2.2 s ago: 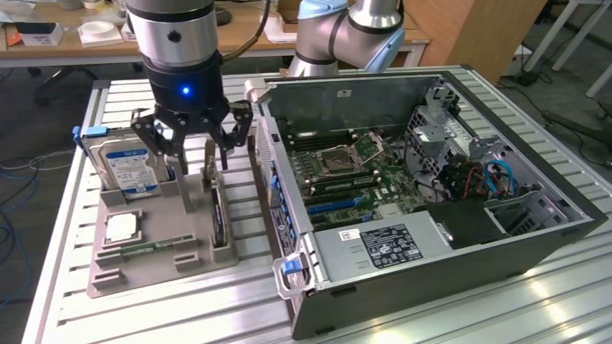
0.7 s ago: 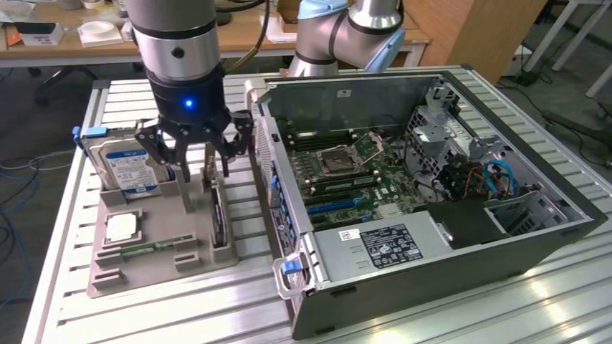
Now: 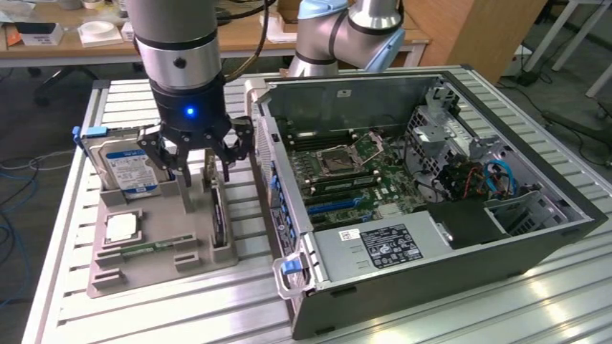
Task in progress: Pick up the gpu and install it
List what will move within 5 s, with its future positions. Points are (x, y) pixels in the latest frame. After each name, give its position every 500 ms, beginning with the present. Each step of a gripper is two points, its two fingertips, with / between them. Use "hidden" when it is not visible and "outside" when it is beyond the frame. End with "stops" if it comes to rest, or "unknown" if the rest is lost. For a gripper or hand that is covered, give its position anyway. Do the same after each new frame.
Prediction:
gripper: (225, 179)/(191, 184) (225, 181)/(191, 186) (226, 183)/(192, 188) (226, 185)/(192, 190) (226, 186)/(193, 191) (228, 187)/(194, 192) (230, 191)/(197, 195) (230, 194)/(197, 199) (231, 196)/(197, 201) (231, 199)/(198, 204) (231, 201)/(198, 206)

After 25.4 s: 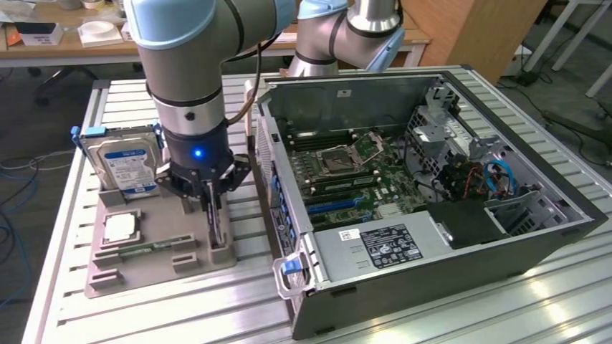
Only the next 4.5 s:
graphics card: (211, 197) (211, 195) (210, 192) (210, 190) (209, 188) (209, 186) stops
gripper: (218, 206)/(207, 208) (218, 204)/(207, 206) (217, 202)/(206, 204) (217, 200)/(206, 202) (216, 198)/(205, 200) stops

